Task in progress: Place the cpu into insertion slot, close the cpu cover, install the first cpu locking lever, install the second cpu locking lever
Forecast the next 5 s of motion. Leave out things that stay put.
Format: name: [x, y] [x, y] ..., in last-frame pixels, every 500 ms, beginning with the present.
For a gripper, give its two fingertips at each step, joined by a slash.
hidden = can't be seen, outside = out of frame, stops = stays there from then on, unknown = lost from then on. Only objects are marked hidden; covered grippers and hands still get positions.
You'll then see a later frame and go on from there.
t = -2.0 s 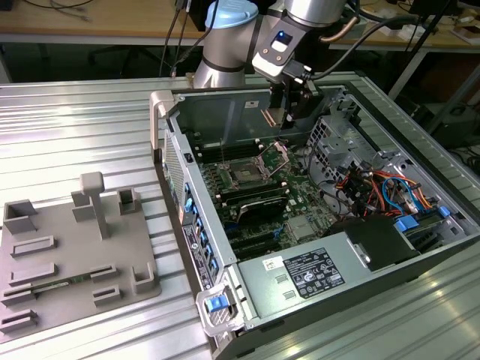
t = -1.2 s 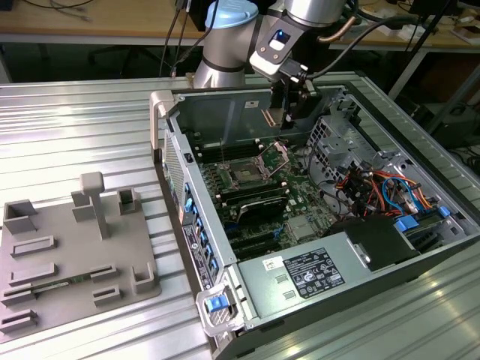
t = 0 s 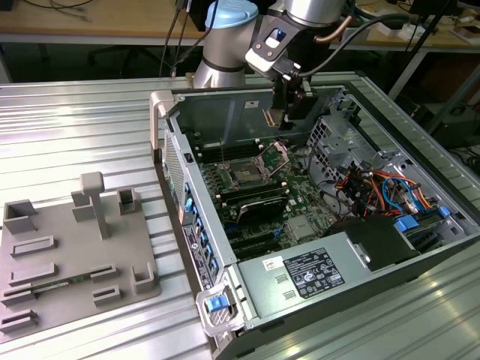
square cpu chip: [277, 117] [277, 117] [277, 118] [277, 118] [277, 118] [276, 120] [275, 121] [275, 122] [276, 127] [278, 132] [280, 138]
gripper: [286, 126]/[278, 108] [285, 126]/[279, 109] [285, 127]/[280, 109] [285, 127]/[279, 110] [285, 127]/[278, 110] [284, 128]/[276, 110] [284, 129]/[276, 112] [284, 131]/[276, 114] [284, 131]/[276, 114] [284, 133]/[276, 115] [290, 147]/[281, 128]

